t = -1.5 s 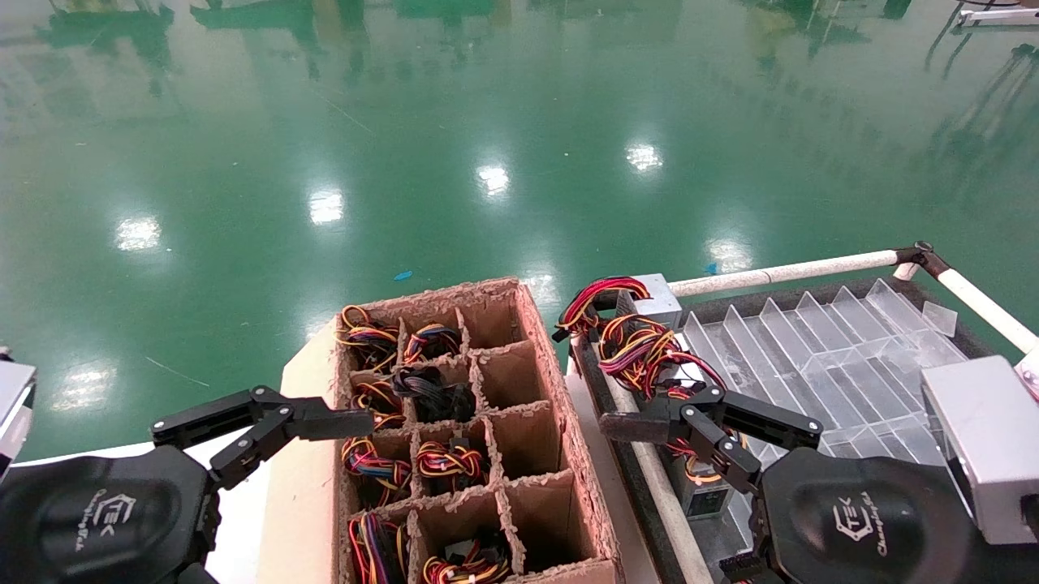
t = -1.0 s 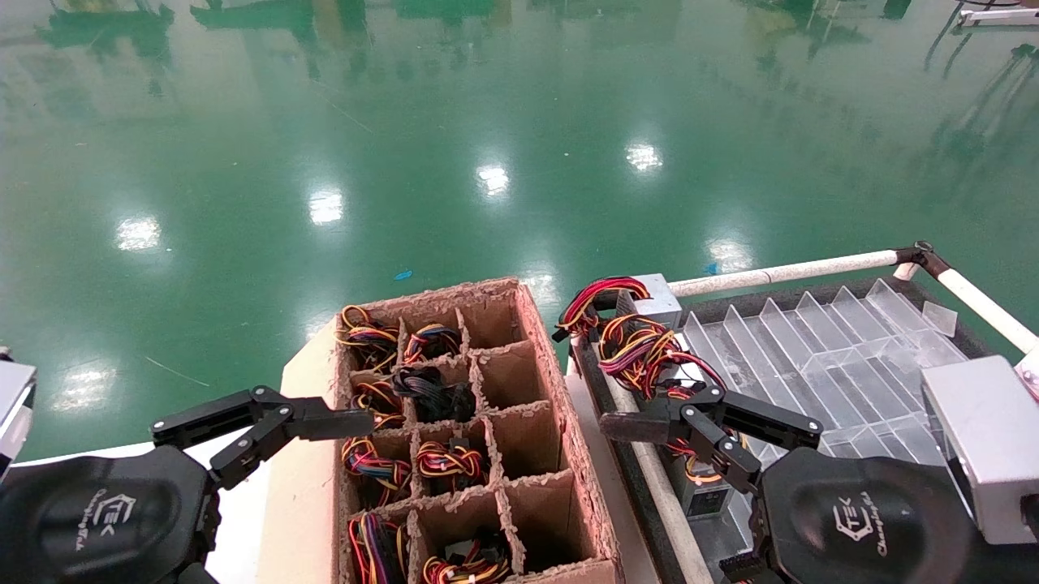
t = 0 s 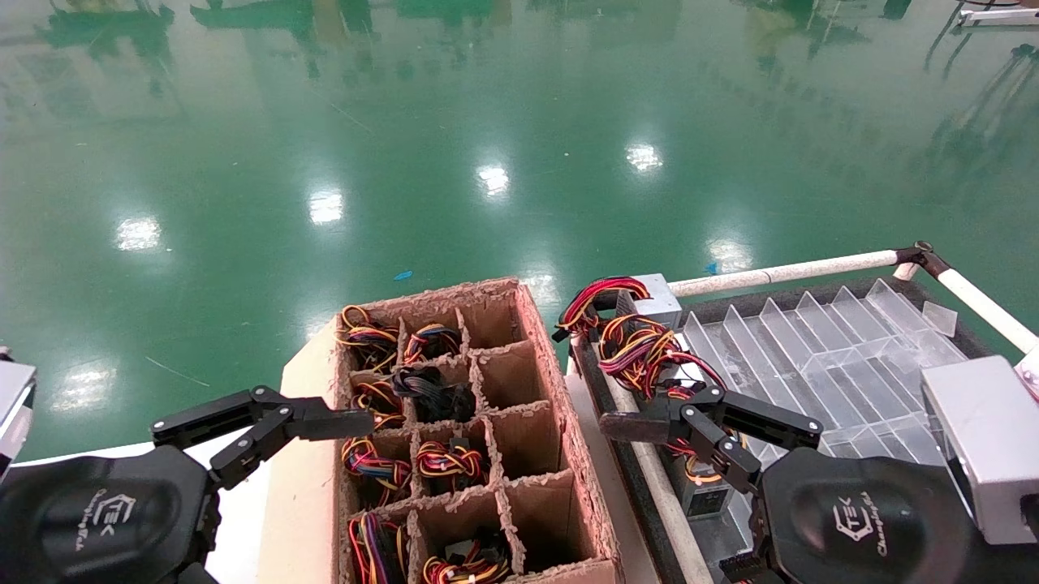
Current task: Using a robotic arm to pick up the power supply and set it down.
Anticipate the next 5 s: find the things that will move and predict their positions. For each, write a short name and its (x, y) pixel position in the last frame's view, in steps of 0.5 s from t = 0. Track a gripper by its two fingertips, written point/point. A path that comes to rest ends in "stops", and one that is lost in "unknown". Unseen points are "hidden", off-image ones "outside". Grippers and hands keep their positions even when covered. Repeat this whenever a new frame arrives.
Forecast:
grey power supply with black cables: (443, 415) (443, 415) (443, 415) (443, 415) (443, 415) (443, 415) (443, 415) (443, 415) (443, 415) (449, 372) (480, 302)
robot's left gripper: outside/(373, 420) outside/(374, 421) outside/(383, 432) (396, 542)/(398, 462) (402, 510)/(402, 488) (403, 504)/(403, 494) (403, 504)/(403, 494) (402, 508)/(403, 490) (398, 536)/(399, 466) (379, 582)/(385, 435) outside/(374, 422)
robot's right gripper: outside/(614, 454) outside/(614, 454) outside/(613, 448) (537, 521)/(554, 418) (482, 467)/(498, 388) (447, 436)/(460, 370) (433, 434)/(437, 391) (435, 418)/(436, 402) (430, 390)/(430, 385) (431, 306)/(432, 303) (481, 172)/(482, 167)

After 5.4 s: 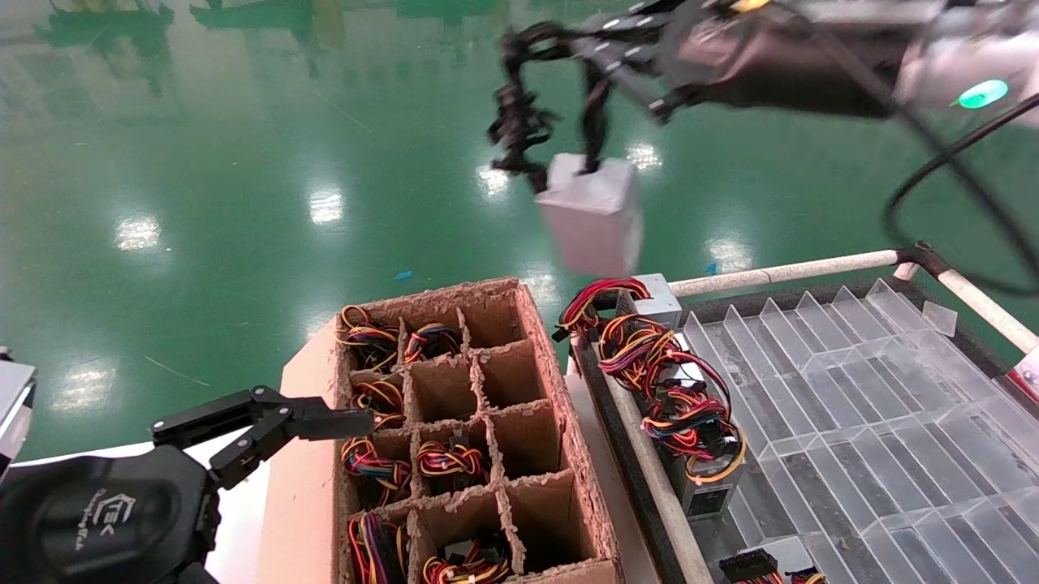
grey power supply with black cables: (581, 191) (714, 216) (751, 243) (779, 258) (764, 261) (715, 272) (692, 283) (697, 300) (707, 308) stops
robot's right gripper: (580, 66)/(582, 61) (745, 54)/(748, 50) (818, 97)/(821, 95) (833, 126)/(836, 124) (801, 146)/(805, 145) (751, 158)/(754, 158) (721, 172)/(724, 171) (737, 198)/(740, 198) (752, 211)/(755, 211) stops

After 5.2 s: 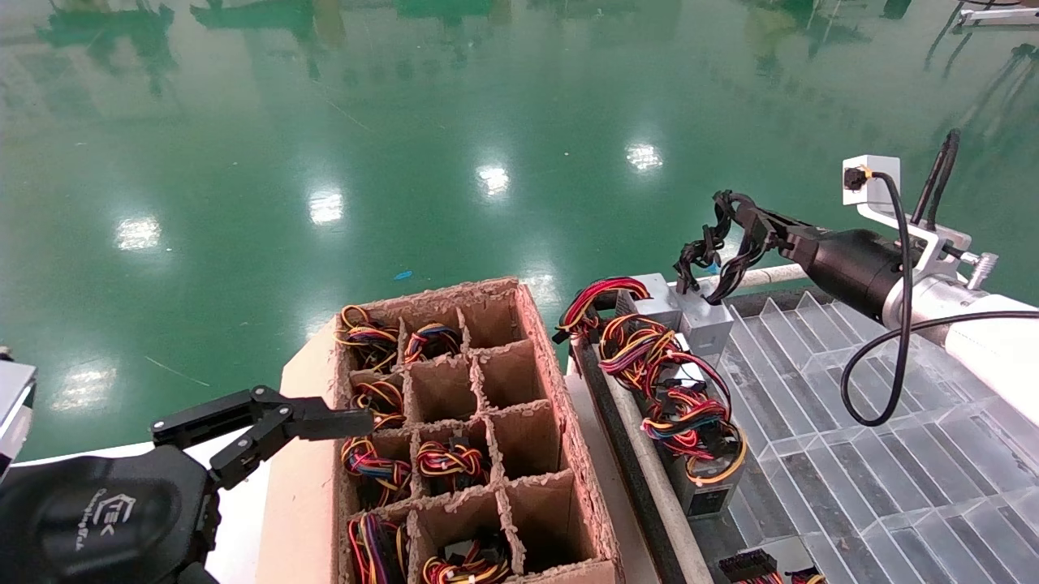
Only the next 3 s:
robot's right gripper: (747, 216)/(750, 216) (718, 211)/(734, 211) (680, 210)/(715, 208) (661, 199)/(709, 196) (654, 171)/(704, 168) (638, 175)/(685, 165) (625, 206)/(668, 182)

